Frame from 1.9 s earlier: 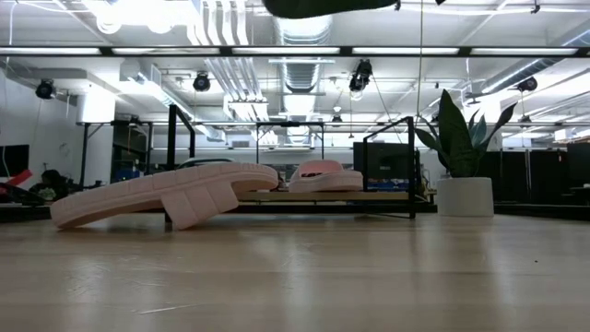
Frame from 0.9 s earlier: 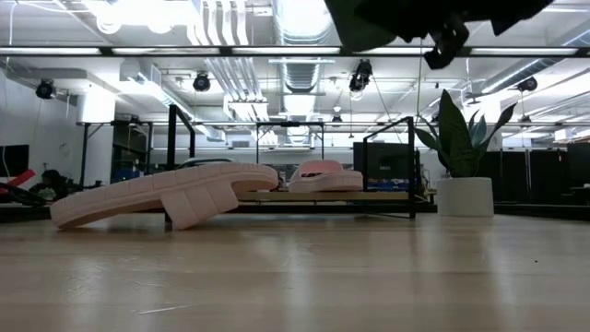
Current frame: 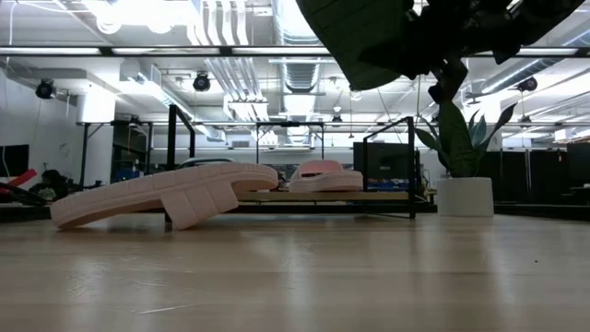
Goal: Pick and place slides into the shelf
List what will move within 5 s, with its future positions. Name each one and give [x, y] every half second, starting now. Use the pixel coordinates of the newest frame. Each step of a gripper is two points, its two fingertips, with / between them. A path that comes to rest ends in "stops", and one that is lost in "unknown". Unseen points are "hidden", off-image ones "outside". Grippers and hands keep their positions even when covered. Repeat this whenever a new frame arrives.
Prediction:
dark green slide sandal: [356, 27] [360, 25] [356, 28] [353, 22] [356, 25] [344, 18] [306, 26] [289, 71] [281, 124] [273, 149] [273, 160]
robot's left gripper: outside outside outside outside [322, 2]/[322, 2] outside outside [289, 50]/[289, 50] [263, 105]/[263, 105] [267, 137]/[267, 137] [266, 153]/[266, 153]
robot's right gripper: [359, 54]/[357, 50] [362, 50]/[359, 46] [361, 51]/[358, 47] [354, 48]/[353, 43] [367, 35]/[365, 33] [366, 50]/[363, 45] [367, 66]/[369, 59] [367, 64]/[369, 58] [368, 68]/[370, 62] stops

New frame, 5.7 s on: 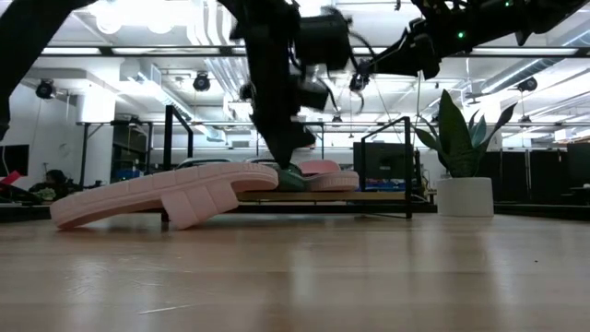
pink slide sandal: [167, 194] [167, 194] [167, 194] [167, 194] [170, 189] [208, 137] [306, 4] [334, 12] [314, 30] [305, 8] [302, 5]
robot's left gripper: [275, 150]/[283, 163] [272, 77]/[282, 77] [240, 20]/[247, 14] [232, 17]/[238, 10] [231, 19]/[237, 12] [231, 16]/[236, 12] outside outside outside outside outside
robot's right gripper: [368, 69]/[370, 63] [379, 61]/[367, 57] [350, 118]/[337, 97] [284, 178]/[273, 151] [256, 188]/[250, 166] [289, 106]/[288, 104] outside [368, 25]/[368, 26] [365, 26]/[365, 27] [357, 11]/[357, 12] [354, 6]/[355, 7]

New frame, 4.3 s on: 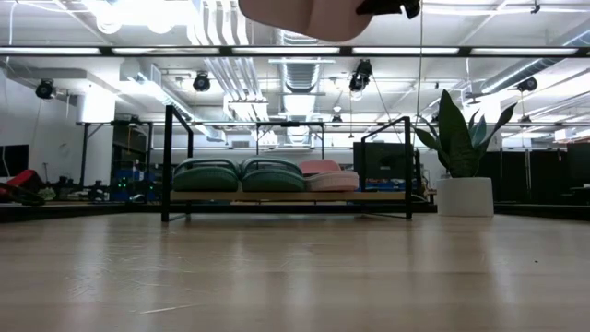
pink slide sandal: [306, 10] [302, 5] [301, 6] [284, 2] [244, 1] [228, 1] [230, 1] hidden hidden hidden hidden
robot's right gripper: [358, 12]/[358, 13] [354, 6]/[355, 7] [353, 5]/[353, 6] [356, 0]/[357, 3] outside outside outside outside outside outside outside

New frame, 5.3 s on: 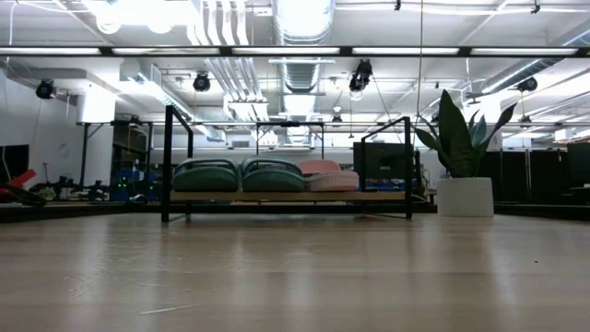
pink slide sandal: hidden hidden hidden hidden hidden [319, 3] [320, 10] [321, 14] [322, 15] [321, 18] [321, 21]
robot's left gripper: outside outside outside outside outside outside outside stops
robot's right gripper: outside outside outside outside outside outside outside outside [329, 8]/outside [330, 11]/[331, 7] [330, 9]/[330, 9]

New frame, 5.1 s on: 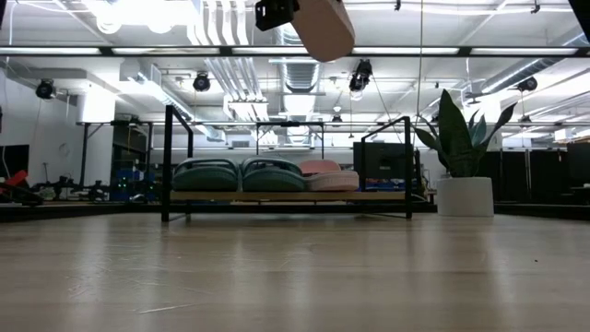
pink slide sandal: [321, 21] [325, 13] [325, 14] [331, 10] [338, 9] [338, 9] [336, 8] [332, 17] hidden hidden hidden
robot's right gripper: [330, 9]/[330, 9] outside [331, 0]/outside outside [338, 6]/[338, 0] [339, 3]/[339, 3] [345, 4]/[345, 4] [334, 17]/[334, 17] outside outside outside

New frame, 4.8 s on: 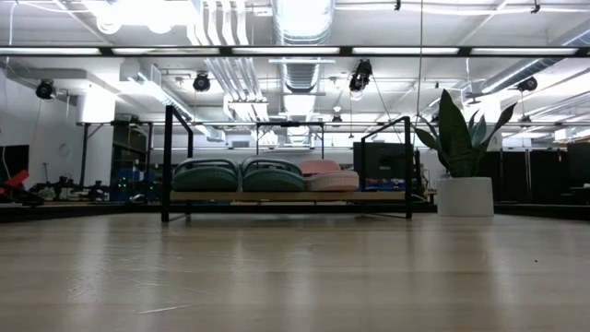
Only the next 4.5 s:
dark green slide sandal: [273, 175] [273, 175] [273, 175] [273, 175] [273, 175] [273, 175] [282, 175] [295, 175] stops
pink slide sandal: hidden hidden hidden [270, 40] [303, 77] [336, 114] [364, 138] [377, 143] [378, 147] [379, 150]
black metal and wood shelf: [287, 175] [287, 175] [287, 175] [287, 175] [287, 175] [287, 175] [296, 175] [309, 175] stops
dark green slide sandal: [206, 175] [206, 175] [206, 175] [206, 175] [206, 175] [206, 175] [214, 175] [228, 175] stops
pink slide sandal: [324, 177] [324, 177] [324, 177] [324, 177] [324, 177] [324, 177] [333, 177] [347, 176] stops
robot's left gripper: outside outside outside outside outside outside [208, 2]/outside [212, 6]/outside stops
robot's right gripper: outside outside outside [279, 8]/[279, 8] [335, 68]/[335, 68] [340, 96]/[340, 96] [338, 122]/[338, 122] [356, 132]/[356, 132] [360, 149]/[360, 148] [363, 146]/[361, 144]

